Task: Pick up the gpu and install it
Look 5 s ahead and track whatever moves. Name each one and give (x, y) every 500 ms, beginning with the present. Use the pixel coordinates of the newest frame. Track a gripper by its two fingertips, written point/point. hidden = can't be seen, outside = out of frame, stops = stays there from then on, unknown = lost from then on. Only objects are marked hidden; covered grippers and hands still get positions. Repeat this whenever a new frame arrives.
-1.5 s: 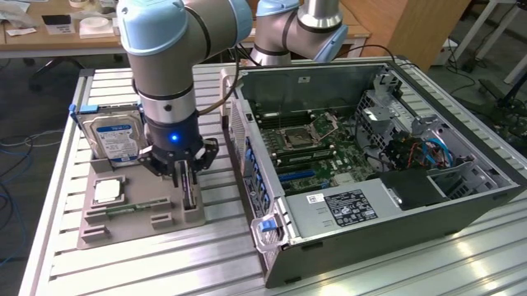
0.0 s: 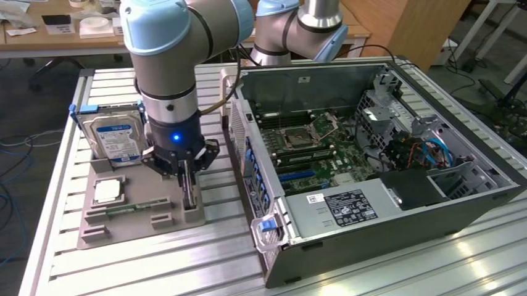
black graphics card: (187, 183) (187, 183) (187, 183) (187, 183) (187, 182) (187, 180) (186, 178) (185, 175) (185, 171) (184, 168) (184, 164)
gripper: (192, 182)/(181, 184) (192, 182)/(182, 184) (192, 182)/(182, 184) (192, 182)/(182, 184) (192, 182)/(182, 183) (191, 180)/(181, 181) (191, 178)/(181, 179) (191, 175)/(181, 177) (190, 172)/(180, 173) (190, 168)/(179, 169) (189, 164)/(179, 165)

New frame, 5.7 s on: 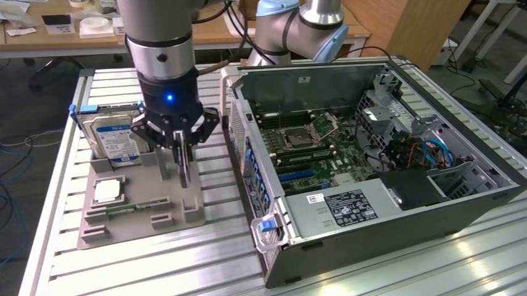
black graphics card: (183, 158) (182, 153) (181, 148) (179, 141) (178, 132) (176, 123) (175, 111) (173, 100) (171, 87) (169, 75) (169, 71)
gripper: (188, 158)/(178, 159) (188, 153)/(177, 155) (187, 148)/(176, 150) (186, 142)/(175, 143) (185, 134)/(174, 136) (185, 127)/(172, 128) (183, 116)/(170, 117) (182, 104)/(168, 105) (180, 92)/(166, 93) (178, 78)/(164, 79) (178, 77)/(164, 78)

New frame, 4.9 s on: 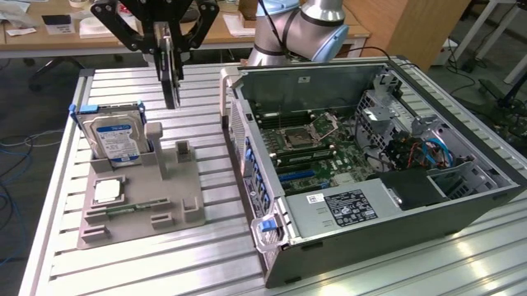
black graphics card: (169, 71) (169, 71) (170, 71) (174, 70) (179, 70) (184, 70) (189, 70) (194, 70) (198, 70) (201, 71) (205, 71)
gripper: (178, 77)/(164, 78) (178, 77)/(164, 78) (180, 77)/(165, 78) (184, 77)/(170, 78) (189, 77)/(175, 78) (192, 77)/(178, 78) (197, 77)/(183, 78) (202, 77)/(188, 78) (205, 77)/(191, 78) (208, 77)/(194, 78) (210, 78)/(197, 78)

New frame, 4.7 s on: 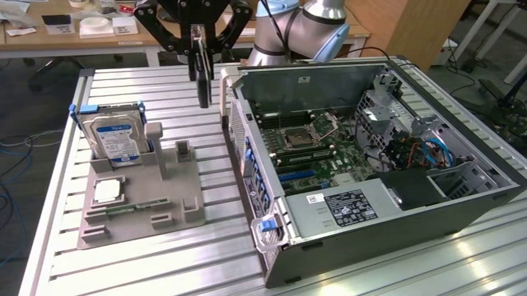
black graphics card: (202, 71) (206, 71) (212, 71) (219, 71) (228, 71) (236, 70) (243, 70) (246, 70) (249, 71) (252, 71) (257, 71)
gripper: (208, 78)/(195, 78) (212, 78)/(199, 78) (218, 78)/(205, 78) (224, 77)/(211, 78) (233, 77)/(220, 78) (242, 76)/(229, 77) (246, 76)/(233, 77) (248, 76)/(236, 77) (251, 76)/(238, 77) (253, 76)/(241, 77) (257, 76)/(245, 77)

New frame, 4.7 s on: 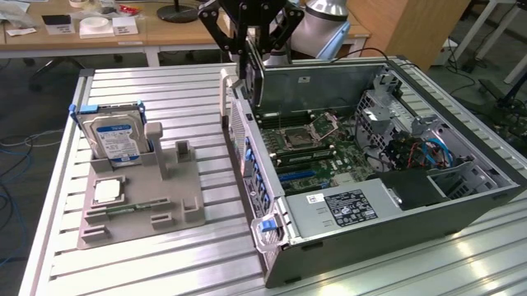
black graphics card: (254, 71) (259, 71) (265, 70) (271, 70) (277, 70) (286, 70) (295, 70) (302, 70) (308, 70) (316, 70) (324, 70)
gripper: (255, 76)/(242, 77) (259, 76)/(247, 77) (265, 76)/(253, 77) (270, 76)/(259, 77) (277, 76)/(266, 76) (286, 75)/(275, 76) (293, 75)/(282, 76) (300, 75)/(289, 76) (305, 75)/(294, 76) (313, 75)/(302, 76) (320, 75)/(309, 75)

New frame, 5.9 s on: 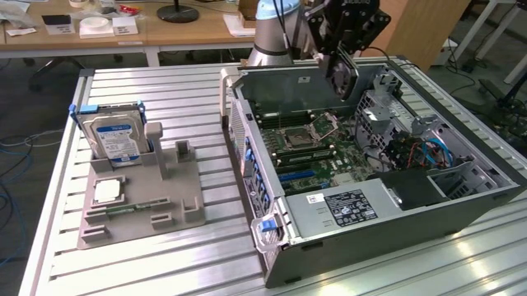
black graphics card: (338, 70) (348, 70) (358, 70) (365, 70) stops
gripper: (337, 74)/(327, 75) (348, 74)/(338, 74) (359, 73)/(350, 74) (364, 73)/(354, 74) stops

